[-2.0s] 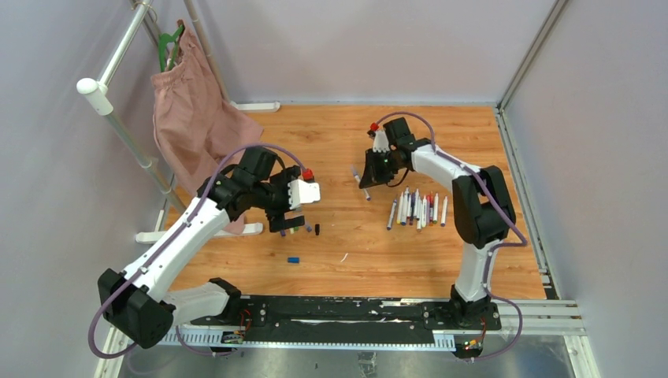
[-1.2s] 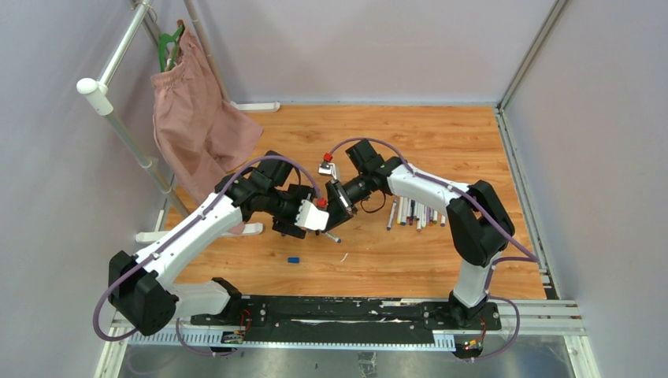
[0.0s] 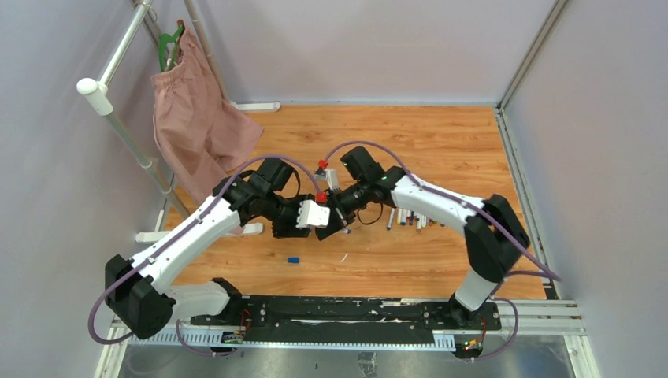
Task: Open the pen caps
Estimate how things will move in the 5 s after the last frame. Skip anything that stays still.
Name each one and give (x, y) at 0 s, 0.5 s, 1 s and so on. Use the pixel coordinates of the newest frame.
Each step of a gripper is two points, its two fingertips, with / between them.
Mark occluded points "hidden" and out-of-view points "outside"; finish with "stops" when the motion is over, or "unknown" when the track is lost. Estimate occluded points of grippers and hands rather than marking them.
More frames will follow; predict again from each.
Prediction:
white pen with blue end: (333, 227) (348, 221) (341, 225) (336, 231) (330, 237) (328, 238) (326, 237) (324, 233) (323, 228) (321, 215) (348, 236)
robot's left gripper: (305, 218)/(302, 236) (312, 222)/(309, 244) (312, 226)/(310, 239) (308, 231)/(306, 238) (308, 232)/(306, 237) (307, 233)/(305, 238) (308, 231)/(305, 238) (305, 229)/(303, 236) (304, 226)/(303, 231) (298, 209)/(297, 214) (265, 199)/(265, 199)
robot's right gripper: (320, 238)/(320, 238) (330, 240)/(330, 239) (320, 248)/(320, 248) (317, 248)/(317, 248) (314, 249)/(315, 249) (309, 248)/(310, 248) (307, 245)/(308, 246) (304, 240)/(304, 241) (302, 236)/(302, 237) (300, 221)/(301, 222) (349, 259)/(350, 259)

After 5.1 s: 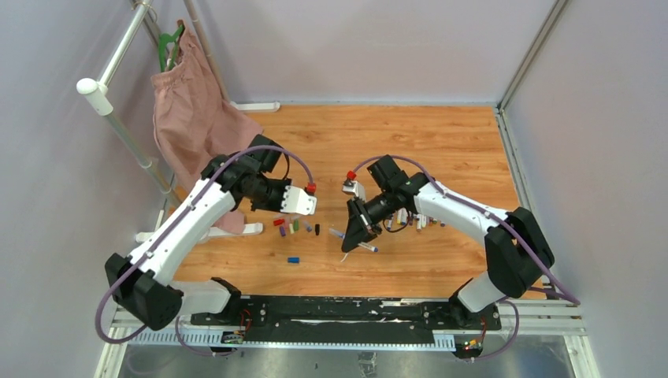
white pen with blue end: (354, 240) (342, 233) (335, 225) (330, 218) (328, 212) (332, 209) (358, 226) (383, 211) (395, 206) (392, 208) (389, 209)
small grey-blue pen cap: (335, 232) (325, 227) hidden hidden hidden hidden hidden hidden hidden hidden (296, 203)
robot's left gripper: (276, 202)/(276, 203) (309, 208)/(301, 241) (312, 220)/(310, 227) (313, 216)/(312, 219) (311, 209)/(311, 213) (308, 204)/(308, 208) (270, 187)/(270, 191) (292, 179)/(293, 182) (303, 203)/(305, 209) (303, 195)/(312, 220) (287, 173)/(303, 197)
robot's right gripper: (343, 250)/(344, 250) (320, 241)/(321, 242) (309, 233)/(309, 233) (310, 228)/(311, 229) (309, 216)/(309, 217) (307, 213)/(307, 213) (349, 237)/(350, 237) (371, 212)/(372, 212) (395, 194)/(397, 194) (390, 195)/(392, 195) (387, 201)/(389, 200)

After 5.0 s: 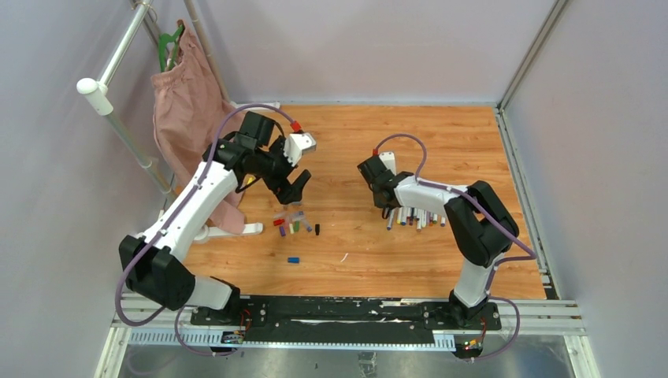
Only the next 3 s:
robot's left gripper: (286, 174)/(302, 198) (267, 170)/(288, 194) (249, 162)/(275, 185) (238, 171)/(267, 186) (247, 181)/(275, 191) (237, 191)/(267, 197) (227, 177)/(257, 177)
robot's right gripper: (386, 201)/(388, 201) (385, 204)/(391, 204) (380, 195)/(395, 193) (447, 178)/(477, 186) (460, 198)/(488, 207) (449, 200)/(477, 205) (447, 183)/(476, 187)

